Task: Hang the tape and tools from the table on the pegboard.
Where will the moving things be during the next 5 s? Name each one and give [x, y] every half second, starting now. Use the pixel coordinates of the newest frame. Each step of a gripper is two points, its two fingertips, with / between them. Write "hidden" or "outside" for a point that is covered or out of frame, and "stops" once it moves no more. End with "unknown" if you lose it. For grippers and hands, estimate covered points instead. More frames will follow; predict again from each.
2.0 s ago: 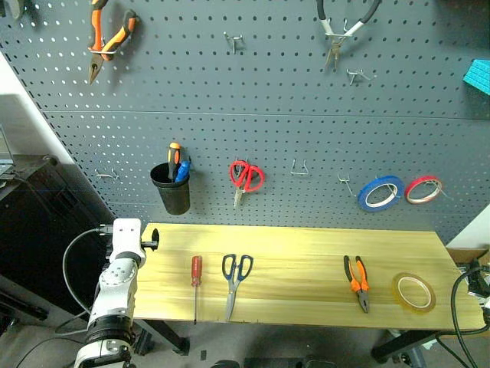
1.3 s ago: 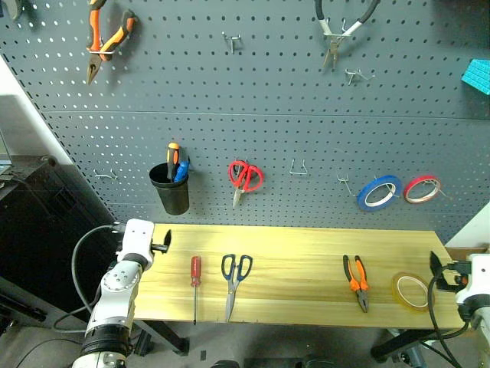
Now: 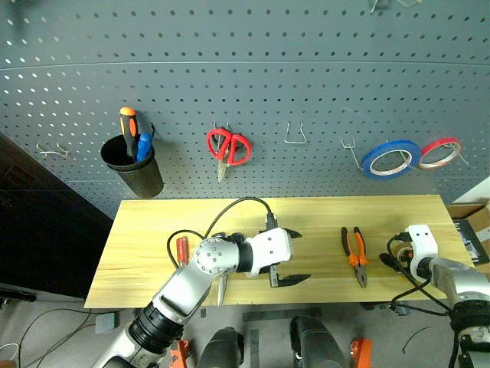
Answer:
yellow tape roll: [410, 257] [414, 257] [387, 248] [368, 179] [345, 168] [343, 170] [346, 171] [343, 174] [341, 176] [347, 176] [347, 176]
orange and black pliers: [357, 255] [359, 258] [354, 254] [355, 256] [356, 258] [353, 257] [354, 257] [348, 259] [323, 237] [291, 136] [289, 98]
left gripper: [302, 235]/[311, 275] [320, 227]/[329, 269] [309, 199]/[323, 237] [293, 182]/[315, 217] [290, 175]/[314, 207] [284, 196]/[299, 232] [290, 202]/[304, 240] [278, 206]/[293, 240] [259, 207]/[277, 236] [236, 198]/[260, 219] [248, 186]/[273, 210]
right gripper: [380, 255]/[414, 255] [400, 260]/[408, 259] [363, 259]/[370, 257] [338, 193]/[347, 189] [322, 179]/[331, 173] [340, 229]/[380, 229] [341, 245]/[373, 245] [340, 255]/[358, 255] [317, 239]/[329, 239] [278, 142]/[299, 140] [275, 105]/[302, 95]

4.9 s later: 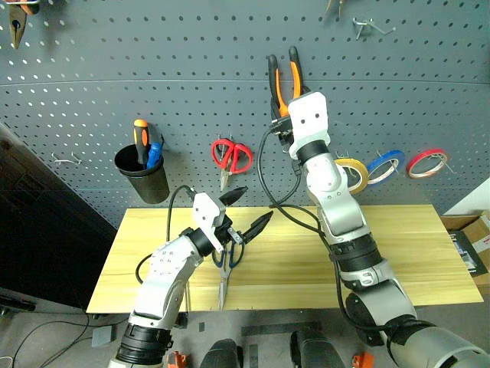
orange and black pliers: [287, 90] [295, 127] [299, 138] stops
blue-handled scissors: [226, 269] [227, 268] [227, 268] [225, 268] [226, 268] [232, 261] [233, 252] [229, 216] [224, 180] [223, 165] [227, 166]
left gripper: [248, 187]/[273, 211] [249, 182]/[273, 206] [243, 197]/[267, 215] [214, 254]/[244, 261] [212, 269]/[239, 274] [224, 265]/[231, 267] [226, 255]/[232, 258] [219, 217]/[224, 221] [214, 182]/[219, 186] [205, 182]/[213, 185] [184, 217]/[202, 220]
right gripper: [273, 98]/[301, 88] [283, 130]/[308, 124] [288, 166]/[328, 159] [279, 219]/[266, 243] [276, 236]/[259, 268] [284, 241]/[266, 271] [301, 215]/[279, 245] [309, 200]/[286, 231] [311, 193]/[288, 226] [306, 194]/[285, 228] [296, 205]/[277, 240]

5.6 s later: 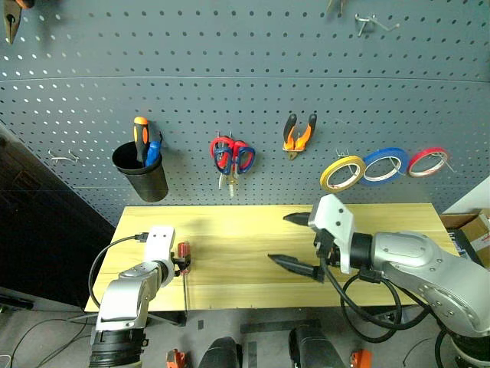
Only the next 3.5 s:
yellow tape roll: [342, 174] [342, 174] [341, 173] [358, 178] [346, 186] [347, 188] stops
orange and black pliers: [298, 136] [298, 136] [296, 136] [312, 139] [309, 147] [307, 152] [305, 156] [303, 159]
blue-handled scissors: [233, 167] [231, 169] [225, 170] [247, 169] [247, 177] [247, 180] [246, 183] [244, 183]
red-handled screwdriver: [184, 271] [182, 266] [179, 259] [203, 196] [140, 92] [140, 109] [152, 137] [163, 166]
left gripper: [160, 258]/[189, 261] [169, 255]/[188, 257] [176, 251]/[184, 252] [200, 184]/[214, 189] [131, 86]/[150, 87] [127, 94]/[150, 97] [134, 110]/[161, 114] [132, 121]/[174, 127]
right gripper: [283, 218]/[267, 255] [271, 229]/[261, 270] [267, 233]/[258, 275] [279, 197]/[266, 238] [306, 168]/[289, 205] [298, 170]/[280, 207] [286, 177]/[266, 211] [276, 182]/[255, 214]

